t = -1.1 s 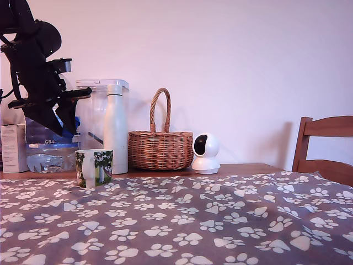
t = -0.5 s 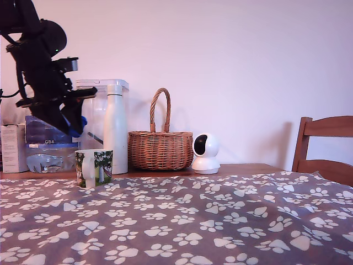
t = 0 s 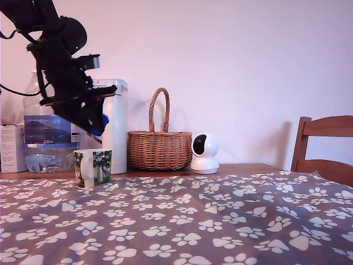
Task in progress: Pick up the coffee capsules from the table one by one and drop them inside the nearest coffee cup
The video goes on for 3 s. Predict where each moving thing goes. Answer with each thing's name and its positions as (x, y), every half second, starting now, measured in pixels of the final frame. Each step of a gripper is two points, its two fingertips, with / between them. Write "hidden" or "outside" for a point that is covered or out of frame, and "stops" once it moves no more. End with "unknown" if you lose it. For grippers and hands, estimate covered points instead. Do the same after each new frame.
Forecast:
blue coffee capsule: (99, 125) (99, 105) (95, 134) (94, 141) hidden hidden hidden
gripper: (93, 131)/(101, 130) (93, 111)/(102, 110) (88, 140)/(97, 139) (87, 138)/(98, 137) (83, 134)/(103, 134) (96, 115)/(100, 115) (89, 55)/(89, 55)

